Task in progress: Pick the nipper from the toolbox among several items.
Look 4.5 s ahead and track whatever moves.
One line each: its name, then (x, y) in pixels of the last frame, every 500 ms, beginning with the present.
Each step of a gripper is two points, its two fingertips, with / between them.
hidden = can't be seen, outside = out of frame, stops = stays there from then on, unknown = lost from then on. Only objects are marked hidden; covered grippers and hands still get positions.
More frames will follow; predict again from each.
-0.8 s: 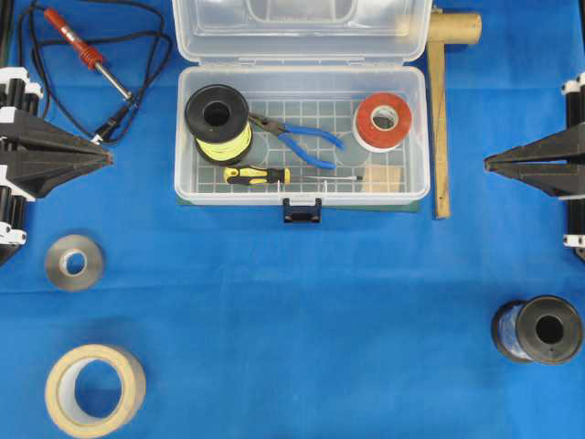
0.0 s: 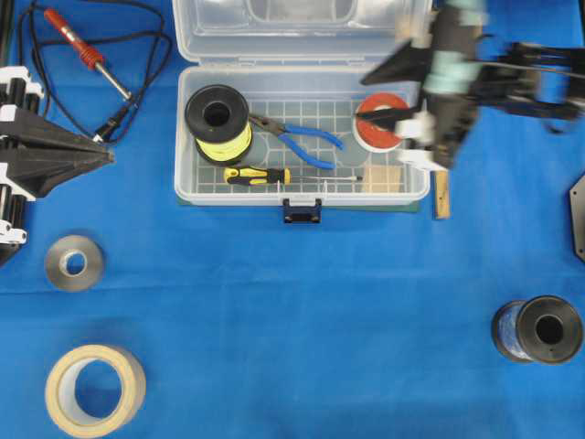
blue-handled nipper pliers: (298, 140) (298, 139) (297, 139) (301, 132) (311, 174) (301, 279) (291, 303) stops
robot's right gripper: (352, 122)/(364, 77) (308, 141)/(321, 100) (306, 140)/(311, 119) (310, 119)/(313, 106) (337, 159)/(339, 143) (318, 285)/(317, 270) (306, 301)/(306, 288) (312, 319)/(314, 262) (405, 266)/(401, 202) unknown

